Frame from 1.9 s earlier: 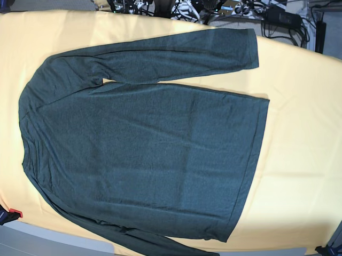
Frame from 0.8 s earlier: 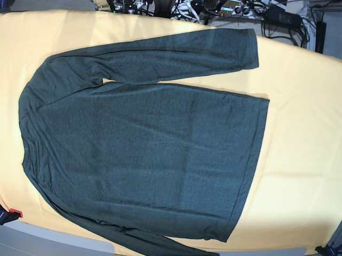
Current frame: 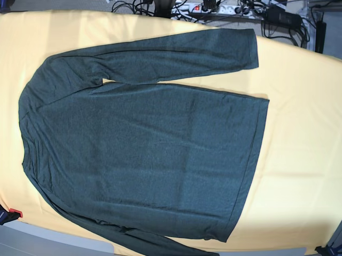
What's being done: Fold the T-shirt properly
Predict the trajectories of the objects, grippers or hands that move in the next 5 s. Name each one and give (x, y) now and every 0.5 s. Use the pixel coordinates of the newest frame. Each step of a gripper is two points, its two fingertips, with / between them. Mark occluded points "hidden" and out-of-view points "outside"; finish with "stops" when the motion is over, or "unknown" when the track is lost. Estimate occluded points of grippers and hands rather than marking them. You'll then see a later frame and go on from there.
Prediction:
robot's left gripper: outside outside outside (248, 15)/(248, 15) (248, 17)/(247, 17) (251, 32)/(251, 31) (274, 66)/(273, 66) (284, 66)/(284, 67) (290, 61)/(273, 64) (272, 60)/(254, 61) (248, 56)/(233, 54)
robot's right gripper: outside outside outside (69, 11)/(68, 11) (38, 38)/(37, 39) (38, 67)/(37, 67) (41, 63)/(40, 64) stops

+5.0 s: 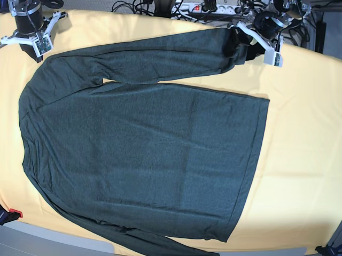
dark teal long-sleeved T-shirt: (141, 140) (140, 141) (138, 142) (137, 143) (137, 144) (136, 144) (136, 147) (136, 151) (138, 155) (140, 158) (140, 158)
robot's left gripper: (248, 56)/(233, 54) (234, 62)/(233, 62) (214, 58)/(213, 57) (211, 53)/(210, 52) (207, 55)/(206, 54) (198, 56)/(197, 55) (185, 85)/(184, 84) (170, 154)/(169, 152) (157, 231)/(156, 230) (153, 255)/(152, 255) outside/(170, 255)
robot's right gripper: (40, 62)/(39, 62) (41, 64)/(40, 65) (46, 95)/(45, 95) (35, 97)/(34, 97) (42, 86)/(41, 86) stops

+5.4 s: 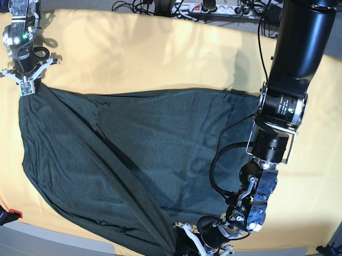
robot's left gripper: outside (196, 249)/(181, 243) (225, 228)/(208, 220) (224, 205)/(210, 196) (222, 204)/(209, 194) (220, 198)/(207, 188) (208, 180)/(199, 170) (217, 143)/(216, 120) (260, 117)/(258, 94) (257, 115)/(256, 93) (255, 115)/(255, 94)
robot's right gripper: (41, 85)/(41, 85) (36, 91)/(23, 92) (30, 107)/(13, 115) (43, 88)/(29, 98) (43, 85)/(32, 98) (41, 90)/(33, 100) (31, 99)/(30, 100) (32, 98)/(31, 99) (31, 97)/(30, 99) stops

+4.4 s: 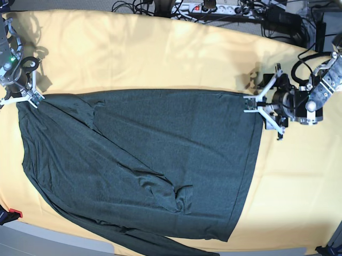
robot's left gripper: (258, 115)/(257, 93) (255, 116)/(255, 94) (252, 119)/(253, 98) (250, 130)/(249, 109) (253, 132)/(250, 111) (251, 131)/(250, 110) (256, 129)/(254, 108) (249, 135)/(245, 114) (252, 135)/(250, 114) (250, 126)/(250, 124) (247, 135)/(247, 133)

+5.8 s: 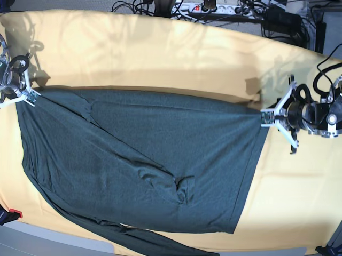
dark teal long-sleeved T-shirt: (138, 157) (140, 136) (141, 124) (143, 122) (144, 122) (143, 131) (143, 136) (143, 138) stops
robot's left gripper: (268, 118)/(267, 117) (272, 92)/(272, 91) (279, 55)/(279, 54) (281, 58)/(281, 56) (258, 87)/(259, 86) (258, 114)/(258, 112) (262, 124)/(262, 122) (263, 117)/(262, 115) (276, 150)/(273, 125) (275, 138)/(273, 113) (273, 137)/(270, 112)
robot's right gripper: (25, 91)/(25, 93) (23, 63)/(22, 65) (22, 44)/(21, 45) (25, 49)/(24, 51) (28, 73)/(27, 75) (25, 91)/(23, 93) (35, 97)/(34, 98) (28, 99)/(27, 100) (12, 114)/(1, 126) (32, 67)/(24, 82) (30, 71)/(21, 86)

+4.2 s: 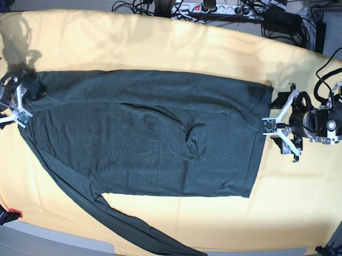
robot's left gripper: (271, 140)/(269, 114) (274, 138)/(271, 113) (273, 137)/(270, 112) (271, 131)/(268, 105) (271, 108)/(272, 82) (271, 115)/(272, 90) (259, 116)/(260, 93) (265, 111)/(265, 92) (264, 106)/(265, 88) (264, 109)/(264, 108) (275, 101)/(275, 100)
robot's right gripper: (25, 104)/(15, 118) (27, 73)/(19, 87) (28, 74)/(20, 86) (21, 82)/(21, 83) (20, 81)/(19, 83) (20, 82)/(19, 83) (20, 82)/(19, 83) (19, 84)/(18, 85) (18, 84)/(17, 85) (18, 83)/(17, 84) (13, 77)/(12, 78)

